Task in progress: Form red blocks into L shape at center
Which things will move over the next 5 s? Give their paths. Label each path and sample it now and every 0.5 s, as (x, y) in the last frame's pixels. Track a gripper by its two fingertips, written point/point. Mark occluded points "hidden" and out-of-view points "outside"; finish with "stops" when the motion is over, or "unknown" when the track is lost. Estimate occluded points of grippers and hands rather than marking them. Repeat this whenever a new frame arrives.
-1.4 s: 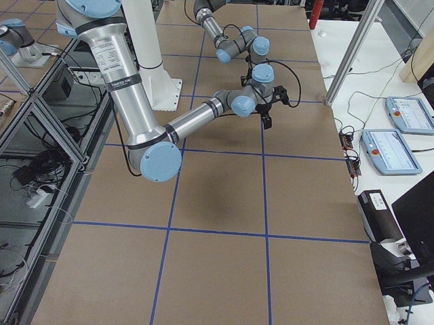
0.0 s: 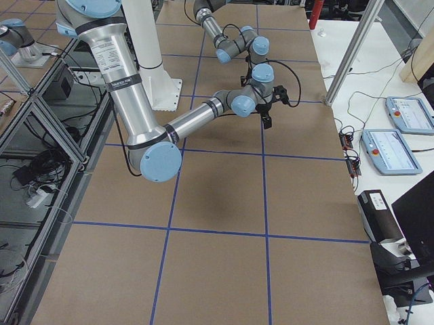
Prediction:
robot's left gripper: (245, 90)/(254, 91) (242, 88)/(256, 89) (243, 78)/(257, 78) (247, 59)/(261, 62) (260, 47)/(270, 53) (262, 29)/(268, 36) (261, 3)/(261, 11) outside outside stops
robot's right gripper: (260, 113)/(266, 128) (260, 113)/(266, 127) (261, 112)/(267, 126) (266, 116)/(272, 131) (275, 146)/(280, 163) (281, 179)/(286, 200) (274, 187)/(279, 209) (269, 190)/(273, 212) (261, 195)/(263, 219) (255, 197)/(255, 221) (256, 196)/(256, 220)

